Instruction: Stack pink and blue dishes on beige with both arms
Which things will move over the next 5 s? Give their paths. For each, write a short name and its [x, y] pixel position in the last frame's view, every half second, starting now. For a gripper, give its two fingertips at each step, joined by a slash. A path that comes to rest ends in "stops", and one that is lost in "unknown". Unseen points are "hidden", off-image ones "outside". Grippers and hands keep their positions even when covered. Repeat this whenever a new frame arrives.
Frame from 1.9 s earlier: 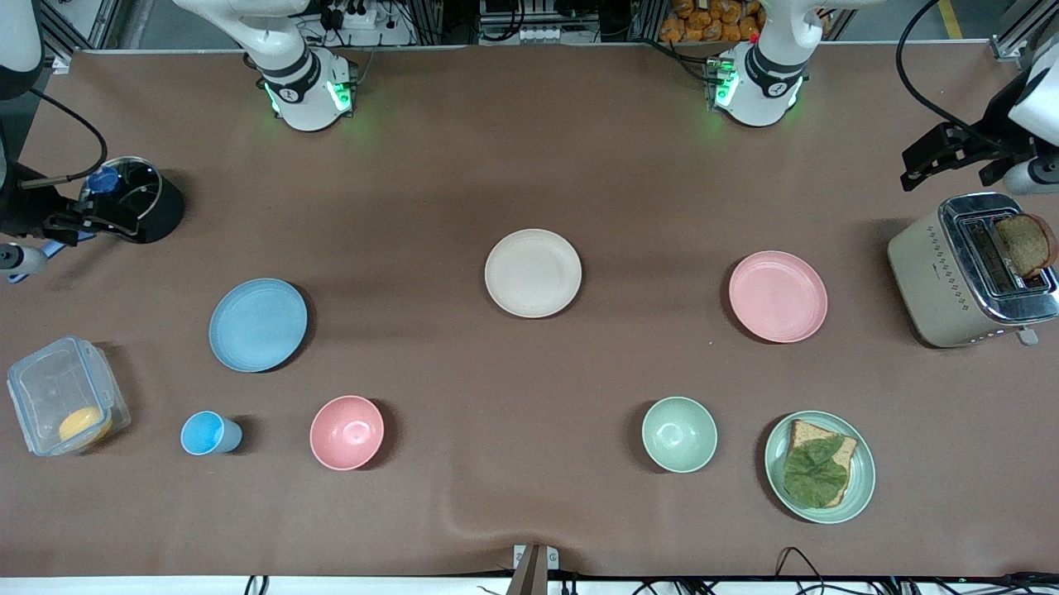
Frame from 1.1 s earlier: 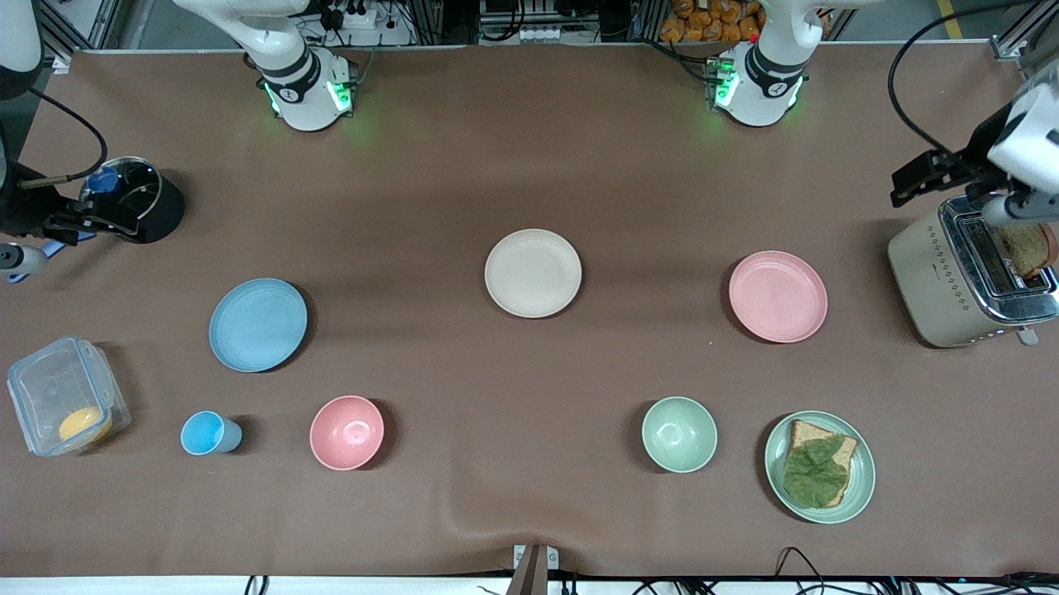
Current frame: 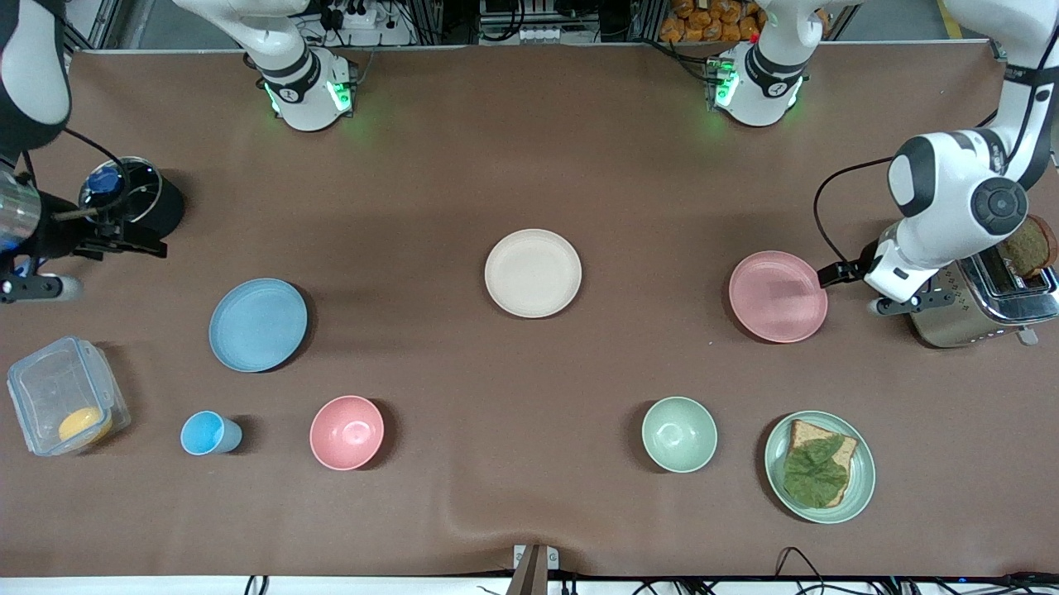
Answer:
pink plate: [778, 296] [778, 296] [778, 296] [781, 306] [746, 315] [661, 319] [592, 298] [556, 273] [538, 261] stops
robot's left gripper: [823, 285]/[868, 278] [809, 297]/[850, 290] [808, 299]/[837, 294] [820, 302]/[825, 301] [795, 309]/[797, 309] [712, 308]/[714, 308] [638, 286]/[640, 286] [600, 261]/[602, 261] [582, 250]/[584, 250] stops
robot's right gripper: [106, 255]/[164, 252] [137, 254]/[194, 248] [159, 268]/[213, 263] [176, 280]/[227, 273] [188, 291]/[236, 284] [195, 308]/[239, 299] [203, 323]/[243, 311] [206, 328]/[245, 316] [211, 329]/[243, 320] [226, 326]/[229, 325] [218, 323]/[220, 323]

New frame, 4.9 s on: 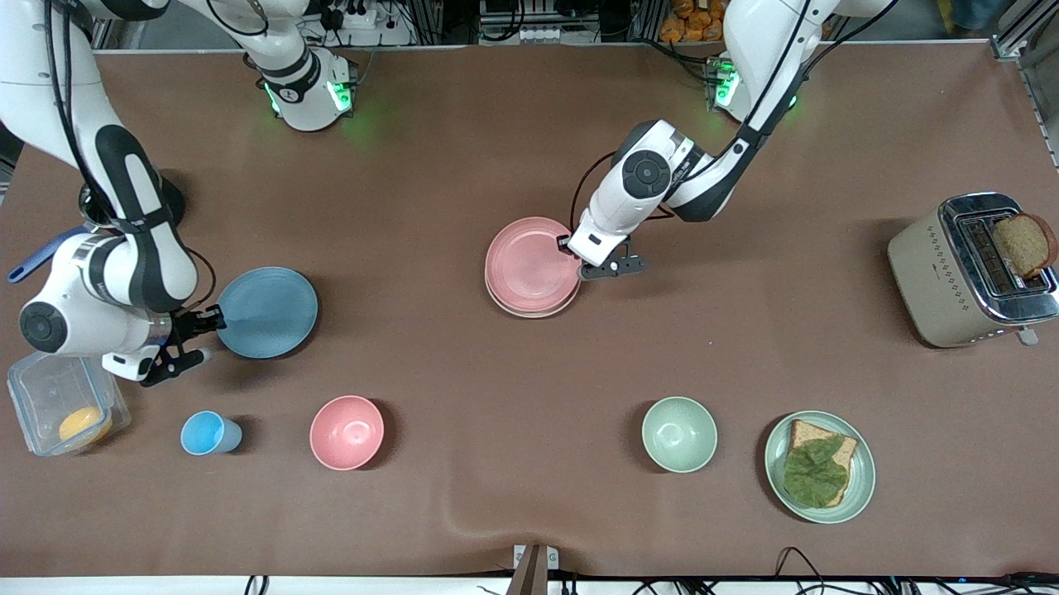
blue plate: [266, 312] [278, 307] [290, 302] [309, 300] [358, 294] [425, 282] [495, 268] [529, 266] [536, 264] [534, 264] [525, 269]
robot's left gripper: [575, 255]/[577, 255] [572, 269]/[596, 265] [700, 273]/[754, 258] [812, 256]/[877, 237] [911, 236]/[980, 222] [907, 222]/[977, 209] [903, 214]/[972, 203] [902, 212]/[971, 201] [899, 208]/[969, 197] stops
robot's right gripper: [221, 325]/[222, 324] [220, 320]/[222, 319] [243, 317]/[244, 316] [259, 312]/[261, 311] [301, 301]/[303, 300] [376, 281]/[377, 281] [443, 269]/[445, 268] [486, 258]/[488, 258] [491, 258]/[493, 258] [490, 255]/[492, 255] [468, 267]/[480, 267]

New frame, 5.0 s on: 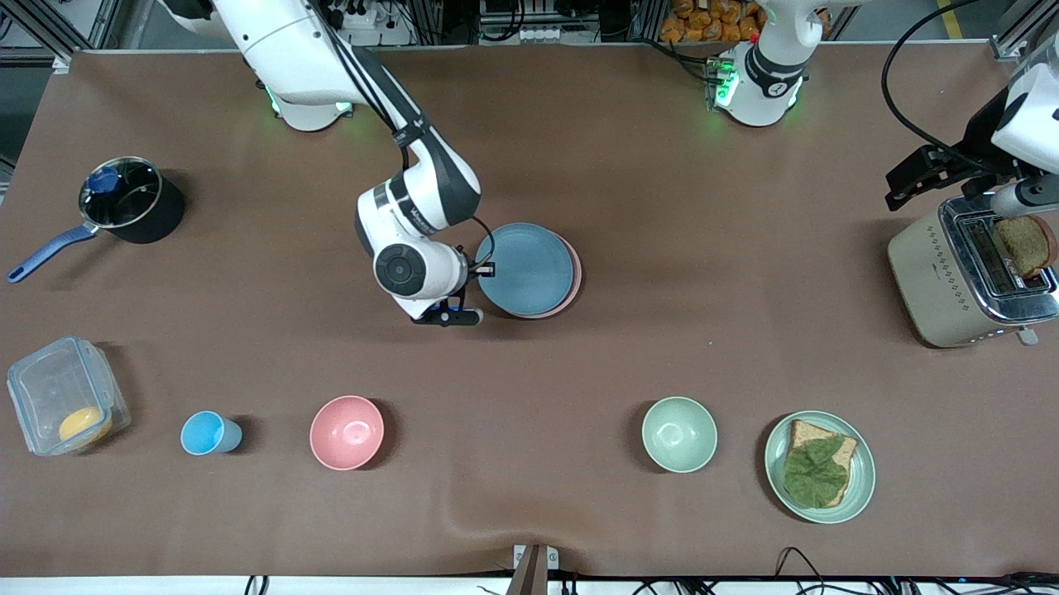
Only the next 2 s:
robot's right gripper: [467, 268]/[480, 268] [384, 288]/[428, 286] [235, 315]/[283, 307] [159, 253]/[213, 247] [123, 226]/[183, 220]

